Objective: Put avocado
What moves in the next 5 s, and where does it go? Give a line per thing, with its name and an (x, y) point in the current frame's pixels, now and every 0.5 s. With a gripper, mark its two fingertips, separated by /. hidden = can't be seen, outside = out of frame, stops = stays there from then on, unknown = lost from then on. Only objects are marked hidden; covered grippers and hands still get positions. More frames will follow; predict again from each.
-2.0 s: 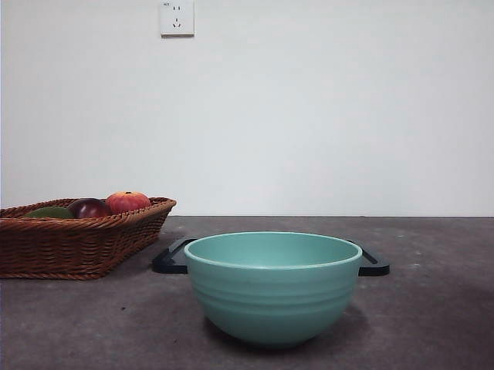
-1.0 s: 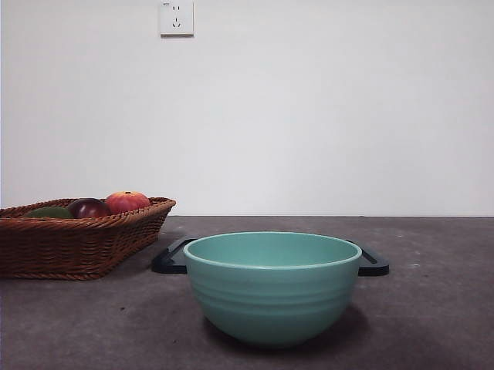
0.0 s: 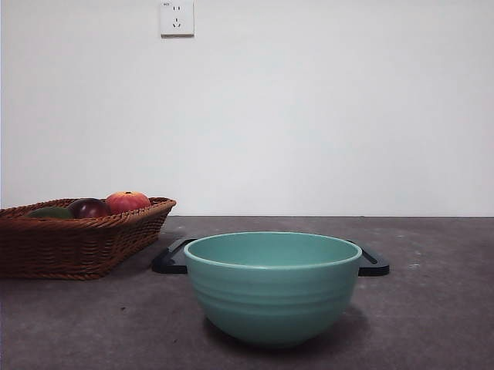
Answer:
green avocado: (50, 228) (50, 228) (50, 228) (50, 228) (50, 228) (50, 228) (48, 219) (101, 136) (210, 158) (267, 241) (269, 269)
left gripper: outside outside outside (1, 172)/(83, 146) (21, 229)/(96, 214) (20, 246)/(94, 234) (20, 234)/(72, 233) (74, 140)/(138, 149) (186, 165)/(255, 175) (244, 249)/(317, 258) (239, 275)/(322, 272)

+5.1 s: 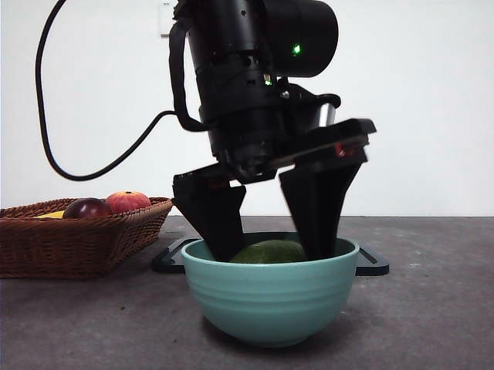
green avocado: (269, 277) (272, 278) (272, 278) (272, 278) (272, 278) (272, 278) (272, 250) (265, 204) (253, 212) (254, 227) (254, 227)
teal bowl: (270, 289) (272, 288) (272, 288) (272, 288) (272, 288) (273, 288) (273, 259) (265, 211) (257, 216) (258, 233) (258, 233)
right gripper: outside outside outside outside (331, 121)/(408, 168) (320, 255)/(376, 263) (329, 255)/(337, 257) (311, 204)/(317, 206) (293, 192)/(313, 195) (294, 152)/(350, 159) outside

